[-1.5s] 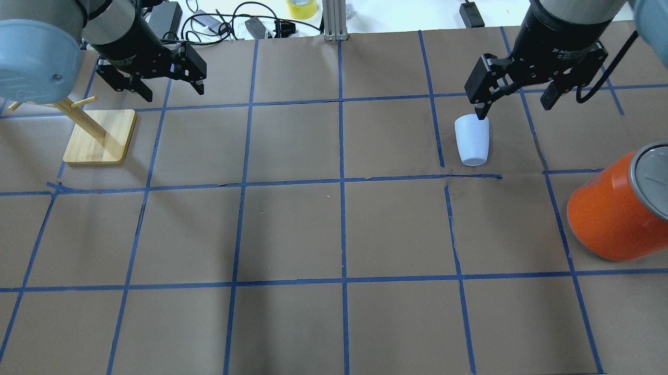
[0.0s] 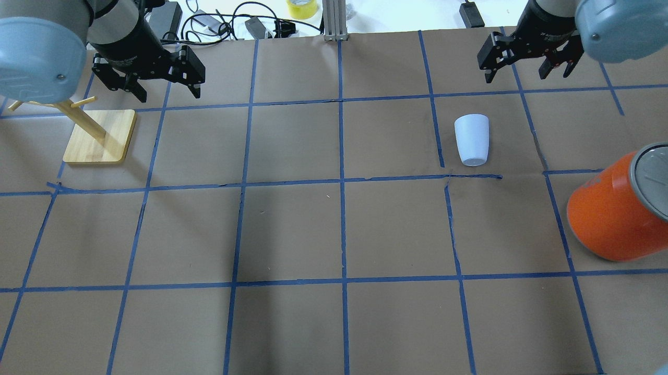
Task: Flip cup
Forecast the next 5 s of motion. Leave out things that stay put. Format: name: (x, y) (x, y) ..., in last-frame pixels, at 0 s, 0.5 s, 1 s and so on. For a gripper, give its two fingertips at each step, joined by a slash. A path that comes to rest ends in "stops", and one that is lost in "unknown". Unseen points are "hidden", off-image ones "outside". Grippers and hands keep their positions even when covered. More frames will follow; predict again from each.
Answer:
pale blue cup: (472, 140) (472, 140) (472, 140) (472, 140) (472, 140) (471, 140) (460, 139) (449, 139) (424, 140) (391, 144) (348, 149)
robot's left gripper: (147, 98)/(196, 93) (162, 84)/(212, 80) (151, 77)/(203, 79) (149, 81)/(201, 83) (148, 84)/(200, 86) stops
robot's right gripper: (490, 80)/(539, 76) (472, 93)/(513, 92) (463, 113)/(501, 115) (459, 125)/(496, 127) (457, 132)/(493, 133) (456, 139)/(489, 140) (466, 140)/(475, 140) (446, 136)/(455, 135) (404, 138)/(412, 135) (370, 145)/(376, 139) (343, 156)/(345, 147)

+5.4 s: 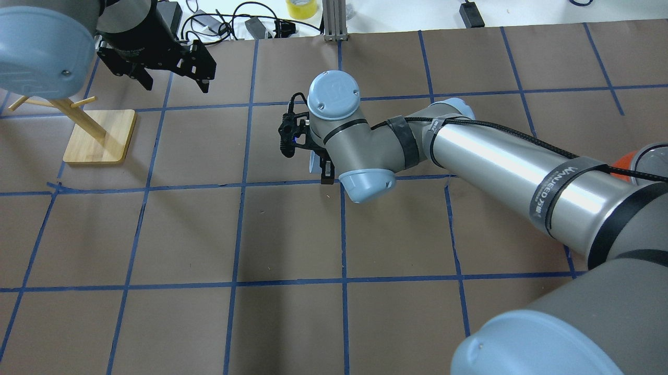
pale blue cup: (333, 159) (323, 165) (319, 168) (316, 174) (310, 172) stops
robot's left gripper: (153, 86)/(205, 88) (153, 86)/(205, 88) (153, 86)/(205, 88) (155, 89)/(205, 91) (159, 96)/(208, 99) (161, 99)/(210, 101) (223, 113)/(260, 111) (257, 142)/(288, 138) (279, 149)/(304, 140) (272, 149)/(297, 133) (294, 169)/(318, 153)
robot's right gripper: (327, 166)/(327, 157) (316, 173)/(316, 164) (314, 175)/(313, 166) (310, 183)/(309, 171) (316, 184)/(315, 162) (319, 178)/(317, 149) (337, 152)/(339, 119) (370, 129)/(384, 92) (409, 119)/(437, 85) (458, 117)/(500, 90) (488, 115)/(542, 103)

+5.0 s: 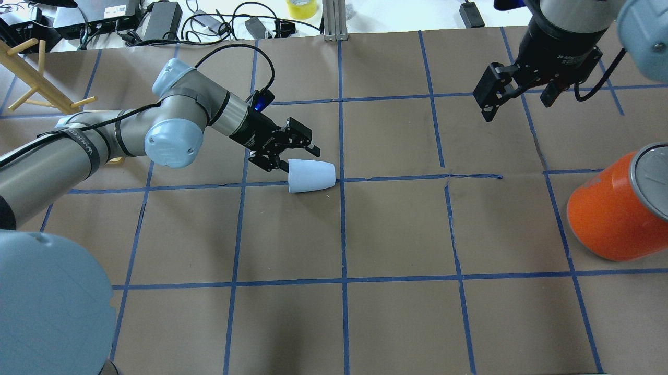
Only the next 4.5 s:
pale blue cup: (311, 176) (312, 173) (297, 153) (279, 130) (235, 104) (205, 101) (192, 113) (194, 123) stops
robot's left gripper: (294, 169)/(318, 152) (296, 169)/(315, 156) (307, 158)/(310, 156) (289, 125)/(290, 124) (245, 86)/(247, 86) (210, 96)/(212, 96) (200, 114)/(202, 114) (194, 110)/(209, 111) (172, 86)/(213, 90) (157, 89)/(208, 92)
robot's right gripper: (487, 116)/(541, 103) (487, 97)/(545, 94) (476, 93)/(535, 94) (473, 82)/(532, 84) stops

